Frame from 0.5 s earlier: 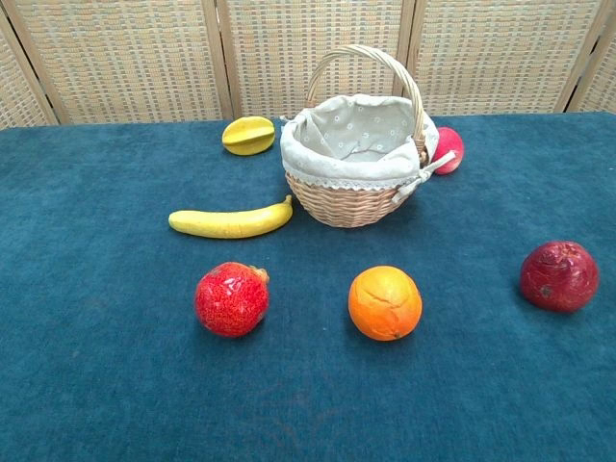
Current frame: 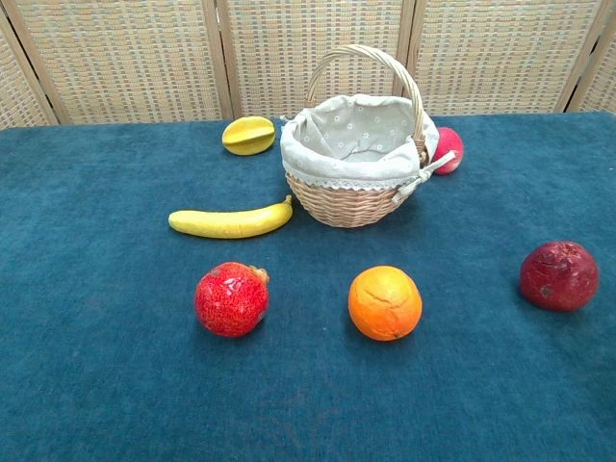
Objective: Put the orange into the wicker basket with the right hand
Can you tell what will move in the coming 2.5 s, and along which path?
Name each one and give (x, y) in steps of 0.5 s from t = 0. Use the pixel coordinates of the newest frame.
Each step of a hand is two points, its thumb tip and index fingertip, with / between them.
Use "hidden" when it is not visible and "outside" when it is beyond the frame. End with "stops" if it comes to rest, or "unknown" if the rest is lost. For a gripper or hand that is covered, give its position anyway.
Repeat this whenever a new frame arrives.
orange: (385, 303) (385, 303) (386, 306) (354, 187) (346, 116) (354, 163)
right robot hand: outside (474, 361)/(363, 243) (374, 350)/(316, 290) (331, 226)/(311, 186) (328, 126)/(298, 68) (348, 134)/(295, 47)

